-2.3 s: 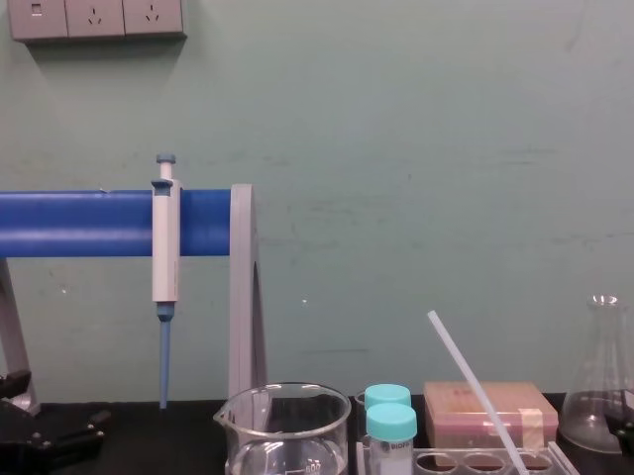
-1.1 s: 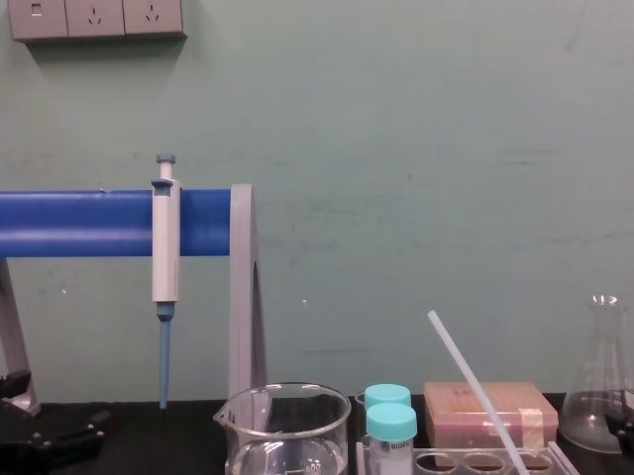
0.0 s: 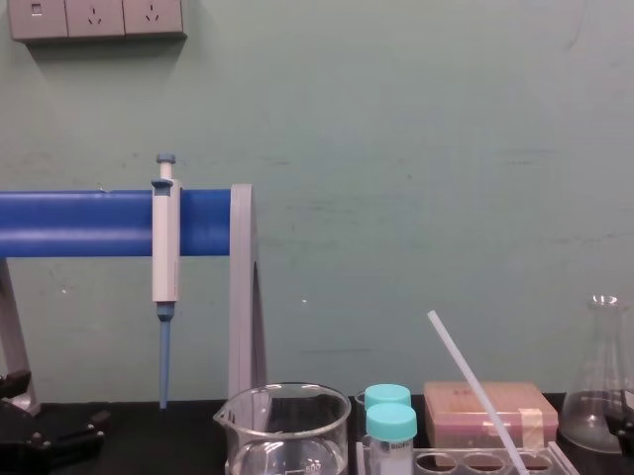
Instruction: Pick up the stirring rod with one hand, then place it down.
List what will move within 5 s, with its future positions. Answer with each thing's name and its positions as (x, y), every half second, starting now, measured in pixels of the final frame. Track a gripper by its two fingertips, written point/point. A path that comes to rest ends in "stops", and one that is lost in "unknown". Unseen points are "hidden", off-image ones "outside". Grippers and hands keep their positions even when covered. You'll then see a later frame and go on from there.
white stirring rod: (492, 419) (492, 419) (492, 419) (492, 419) (492, 419) (492, 419) (492, 419) (492, 419) (497, 417) (501, 416) (499, 395)
right gripper: (608, 421)/(632, 388) (572, 386)/(623, 343) (511, 364)/(570, 317) (474, 359)/(524, 318) (454, 360)/(498, 325) (438, 373)/(478, 339) (435, 380)/(473, 346) (438, 375)/(470, 349) (448, 368)/(463, 355) (454, 365)/(462, 358) (455, 341)/(462, 336)

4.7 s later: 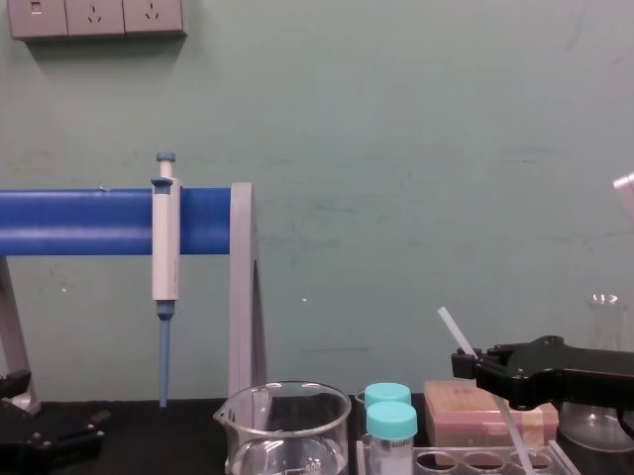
white stirring rod: (502, 416) (497, 382) (512, 287) (561, 248) (593, 301) (598, 308) stops
right gripper: (456, 364)/(462, 358) (455, 326)/(462, 321) (475, 225)/(483, 220) (528, 185)/(538, 180) (562, 232)/(575, 226) stops

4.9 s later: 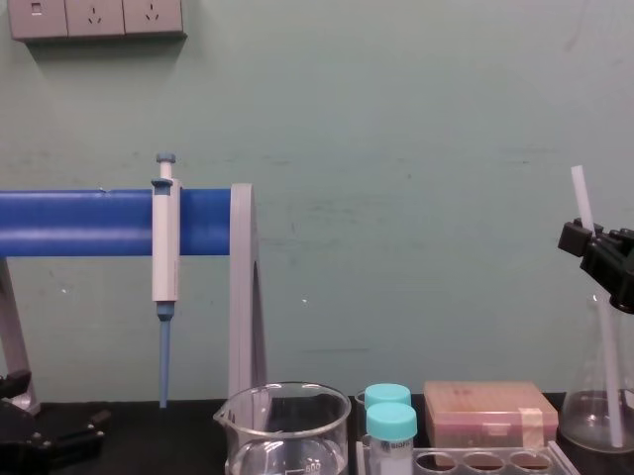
white stirring rod: (597, 307) (597, 307) (576, 312) (554, 317) (533, 322) (513, 329) (501, 352) (501, 381) (503, 402) (504, 405) (493, 414)
right gripper: (564, 237)/(577, 231) (564, 237)/(577, 231) (541, 245)/(553, 239) (517, 253)/(529, 247) (496, 258)/(506, 253) (477, 266)/(487, 261) (466, 290)/(475, 285) (464, 324)/(473, 319) (465, 347)/(473, 342) (465, 351)/(473, 345) (458, 354)/(474, 339)

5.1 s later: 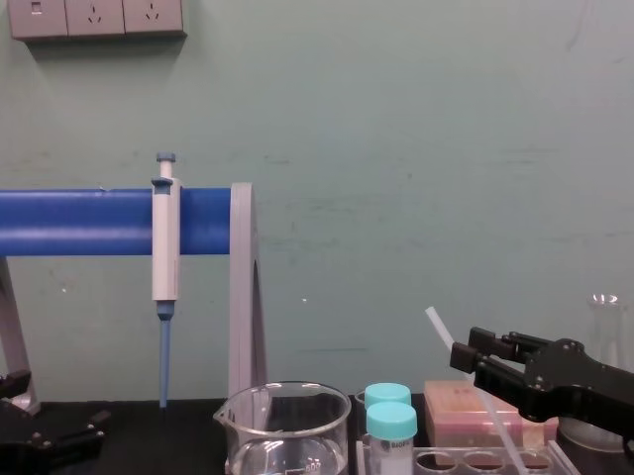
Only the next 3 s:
right gripper: (456, 354)/(474, 337) (446, 363)/(481, 332) (452, 319)/(500, 287) (513, 275)/(581, 257) (549, 327)/(622, 317) (551, 347)/(624, 335) (552, 347)/(625, 335)

